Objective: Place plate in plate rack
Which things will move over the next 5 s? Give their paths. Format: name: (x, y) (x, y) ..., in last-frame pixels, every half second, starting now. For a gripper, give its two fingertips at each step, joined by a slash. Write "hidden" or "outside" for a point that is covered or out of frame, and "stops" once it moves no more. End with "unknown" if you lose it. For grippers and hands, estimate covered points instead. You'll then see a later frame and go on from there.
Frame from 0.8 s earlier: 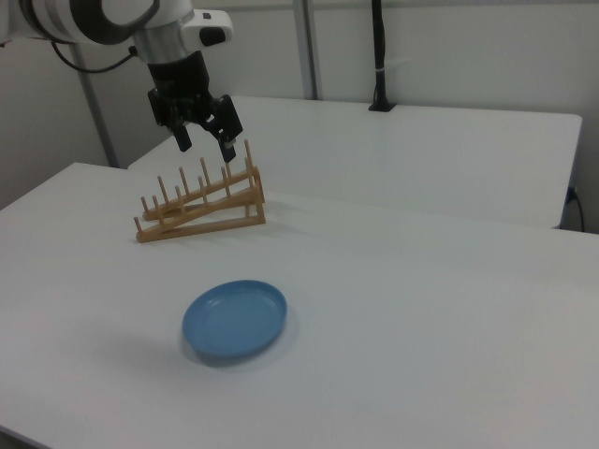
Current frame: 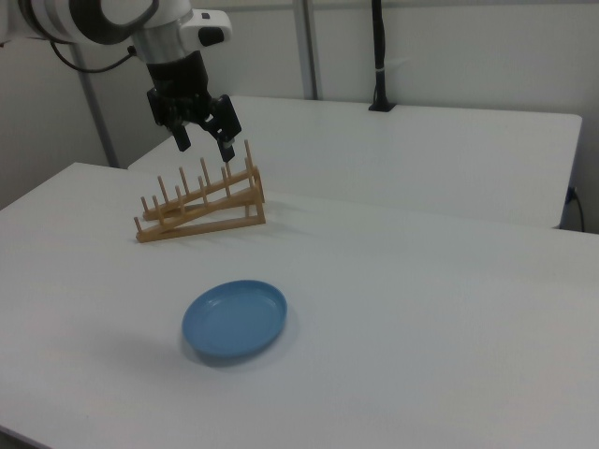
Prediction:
blue plate: (235, 319) (235, 319) (235, 319) (235, 319) (235, 319) (235, 317) (234, 315) (229, 276) (220, 207) (196, 171) (173, 135)
gripper: (227, 158)/(187, 149) (226, 160)/(187, 151) (247, 185)/(198, 186) (287, 253)/(239, 251) (300, 307)/(255, 302) (297, 331)/(260, 324) (285, 333)/(274, 331) (283, 314)/(280, 314) (259, 197)/(257, 196) (212, 111)/(210, 112) (174, 92)/(173, 93)

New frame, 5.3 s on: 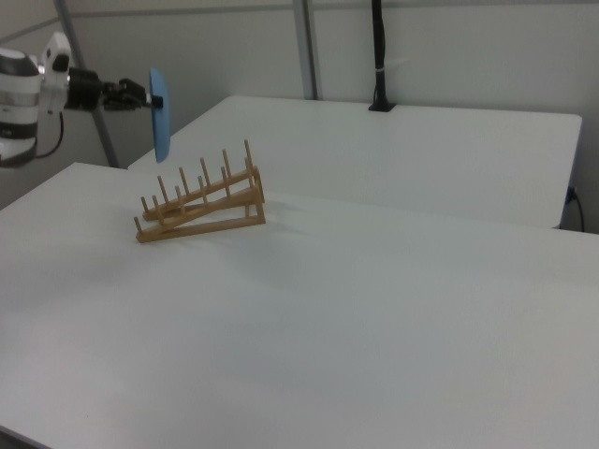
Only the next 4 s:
blue plate: (160, 115) (162, 138) (163, 152) (164, 164) (167, 173) (169, 181) stops
gripper: (161, 104)/(160, 105) (160, 130)/(160, 131) (159, 144)/(158, 144) (163, 156)/(163, 156) (168, 159)/(163, 162) (170, 145)/(158, 147) (157, 129)/(143, 120) (171, 146)/(148, 131) (194, 156)/(156, 139)

